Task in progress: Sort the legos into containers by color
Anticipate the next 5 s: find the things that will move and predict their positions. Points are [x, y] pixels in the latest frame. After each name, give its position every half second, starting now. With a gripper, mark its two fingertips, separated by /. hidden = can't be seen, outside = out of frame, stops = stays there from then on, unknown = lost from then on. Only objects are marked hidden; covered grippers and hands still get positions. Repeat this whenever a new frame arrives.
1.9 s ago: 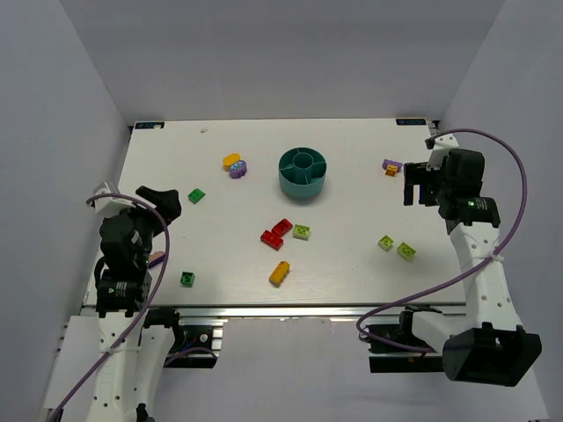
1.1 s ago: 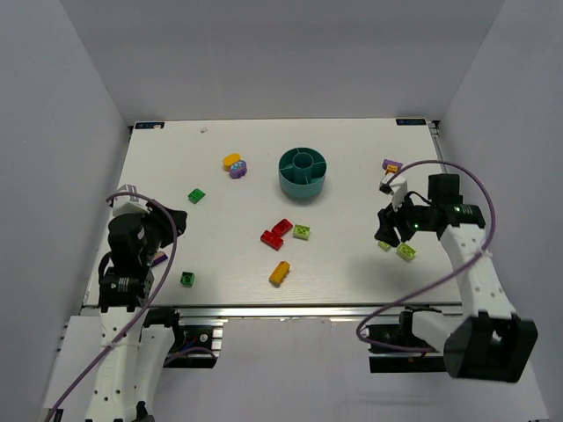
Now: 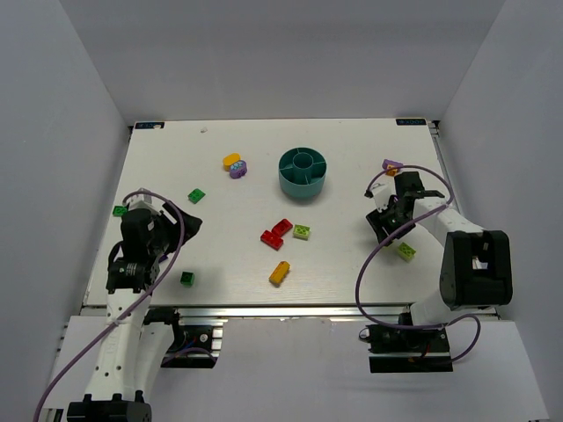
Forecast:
small lime green brick: [385, 243] [385, 243] [349, 193] [323, 165] [314, 161] hidden [317, 177] stops
robot's left gripper: [183, 232]/[200, 220] [184, 232]/[201, 219] [186, 231]/[201, 218] [186, 230]/[201, 217] [186, 231]/[201, 217] [186, 232]/[201, 218] [190, 228]/[195, 222] [192, 228]/[192, 228] [182, 240]/[182, 240] [178, 253]/[187, 232] [180, 258]/[190, 233]
robot's right gripper: [381, 244]/[395, 234] [382, 243]/[389, 237] [345, 191]/[351, 185] [316, 163]/[321, 156] [311, 164]/[316, 158] [310, 167]/[318, 159] [310, 167]/[323, 153] [332, 189]/[342, 171] [348, 220]/[359, 205] [352, 228]/[369, 207] [352, 228]/[364, 214]

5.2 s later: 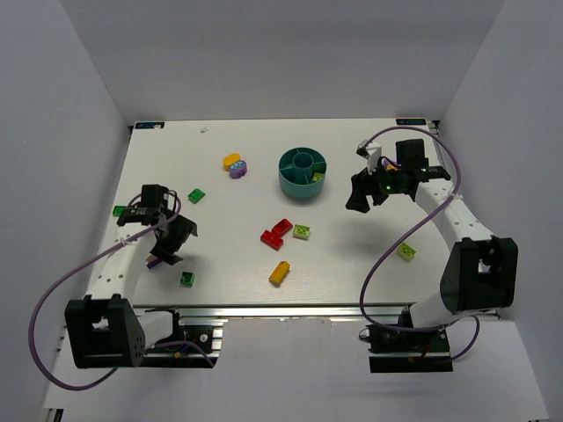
lime green brick: [302, 232] [302, 232] [302, 232] [314, 209] [329, 184] [329, 166] [320, 162] [317, 167] [313, 178] stops
robot's left gripper: [182, 258]/[195, 236] [201, 244]/[216, 226] [200, 229]/[215, 213] [199, 227]/[213, 211] [203, 223]/[217, 207] [214, 222]/[228, 208] [216, 222]/[230, 208] [217, 222]/[231, 208] [222, 222]/[235, 210] [250, 232]/[259, 228] [241, 236]/[265, 227]
robot's right gripper: [347, 206]/[360, 194] [319, 232]/[328, 211] [292, 237]/[301, 217] [298, 240]/[303, 226] [301, 220]/[305, 212] [321, 168]/[327, 164] [317, 156]/[324, 157] [315, 161]/[322, 162] [312, 160]/[325, 162] [340, 172]/[343, 167] [393, 239]/[411, 222]

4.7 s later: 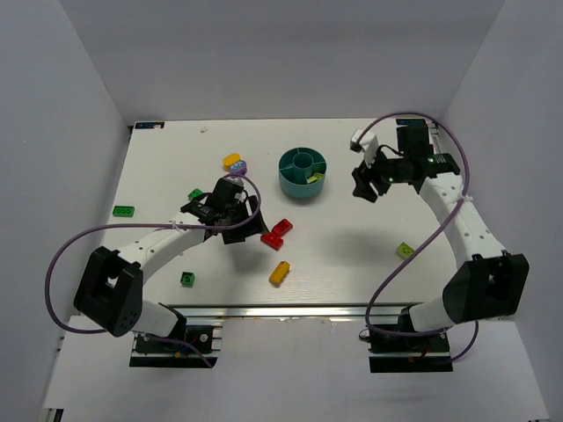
lime green brick: [406, 251] [406, 251] [406, 251] [406, 247] [367, 192] [333, 168] [320, 162] [318, 167] stops
robot's left gripper: [245, 238]/[267, 231] [240, 236]/[264, 226] [240, 239]/[263, 229] [239, 238]/[262, 227] [239, 234]/[261, 222] [239, 233]/[260, 220] [238, 234]/[260, 221] [239, 233]/[260, 221] [260, 229]/[266, 228] [276, 258]/[296, 262] [273, 260]/[290, 267]
robot's right gripper: [354, 194]/[364, 179] [399, 253]/[417, 237] [398, 255]/[411, 242] [398, 248]/[404, 242] [358, 182]/[366, 177] [324, 152]/[331, 153] [319, 154]/[325, 157] [314, 151]/[325, 157] [314, 158]/[331, 150] [336, 206]/[342, 193] [351, 203]/[360, 190]

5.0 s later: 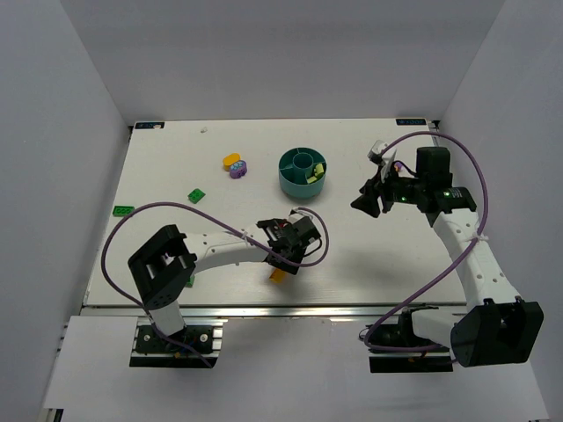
small lime green brick: [317, 177] [317, 177] [317, 177] [317, 177] [317, 177] [317, 177] [316, 177] [311, 180] [300, 180] [294, 179] [294, 179]
lime green brick: [312, 179] [312, 179] [312, 179] [312, 179] [312, 179] [312, 179] [309, 181] [301, 182] stops
lime green brick: [318, 170] [318, 170] [318, 170] [318, 170] [318, 170] [318, 170] [318, 171] [315, 176] [300, 177] [290, 177] [290, 177]
long yellow-orange brick: [280, 273] [280, 273] [285, 243] [279, 169] [283, 166] [288, 168] [289, 172] [287, 171] [288, 163] stops
robot's left gripper: [273, 260]/[290, 267] [277, 266]/[286, 271] [286, 239]/[294, 241] [274, 160]/[280, 157] [283, 161]/[288, 156] [283, 164]/[287, 159] [283, 165]/[288, 159] [282, 164]/[292, 153] [269, 147]/[269, 146] [216, 176]/[236, 166] [215, 180]/[235, 170]
robot's right gripper: [351, 203]/[359, 191] [357, 199]/[366, 188] [358, 198]/[368, 187] [358, 195]/[368, 185] [358, 195]/[368, 186] [362, 193]/[372, 184] [362, 193]/[372, 185] [362, 193]/[372, 185] [363, 195]/[372, 186] [362, 187]/[372, 179] [377, 166]/[401, 162]

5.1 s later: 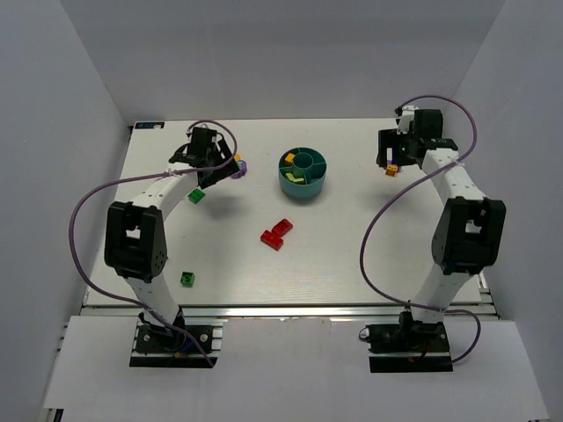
purple rectangular brick: [392, 164] [392, 164] [392, 164] [392, 164] [391, 162] [391, 159] [388, 158] [368, 149] [332, 158] [319, 169] [312, 175]
small orange brick: [391, 171] [391, 171] [391, 171] [391, 170] [391, 167] [391, 165] [389, 163] [371, 154] [339, 160] [327, 167] [324, 173]
robot's left gripper: [214, 181]/[235, 170] [211, 173]/[230, 160] [209, 178]/[228, 163] [210, 178]/[228, 162] [210, 178]/[228, 162] [210, 179]/[227, 162] [213, 175]/[230, 158] [265, 162]/[282, 152] [295, 156]/[310, 150] [306, 162]/[319, 158] [312, 168]/[317, 166]
robot's right gripper: [378, 161]/[403, 159] [381, 160]/[403, 163] [383, 166]/[402, 169] [386, 163]/[400, 166] [384, 163]/[400, 165] [387, 162]/[398, 163] [387, 162]/[396, 163] [372, 148]/[379, 144] [333, 164]/[335, 154] [321, 180]/[321, 170] [319, 178]/[319, 167]

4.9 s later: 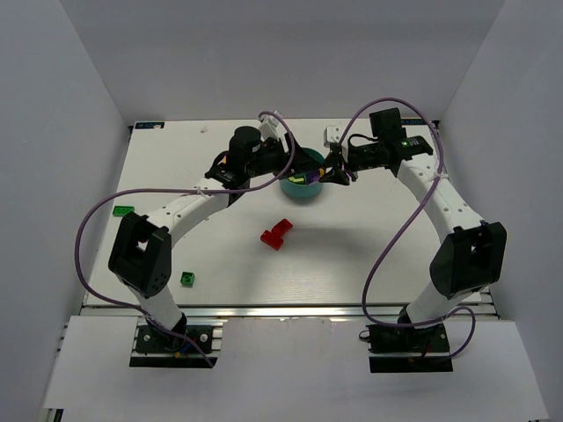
purple rectangular brick: [313, 177] [308, 169] [303, 160] [306, 156] [323, 158] [325, 161] [324, 161] [322, 163] hidden hidden [315, 178]
small orange brick: [322, 173] [330, 171] [338, 169] [347, 165] [356, 162] [358, 163] [358, 163] [359, 162] [354, 161] [337, 159] [315, 156]
robot's left gripper: [310, 168]/[320, 165] [309, 168]/[316, 166] [280, 150]/[286, 147] [307, 158]/[315, 159] [323, 153]/[330, 159] [325, 155]/[331, 162] [323, 156]/[329, 163] [321, 157]/[327, 164] [319, 154]/[330, 165] [324, 155]/[324, 155] [255, 143]/[260, 143]
robot's right gripper: [319, 179]/[319, 168] [319, 180]/[320, 169] [332, 179]/[335, 169] [346, 168]/[351, 159] [355, 165]/[361, 158] [357, 166]/[363, 158] [357, 165]/[363, 158] [358, 165]/[364, 158] [358, 165]/[364, 158] [352, 166]/[357, 158] [297, 156]/[301, 148]

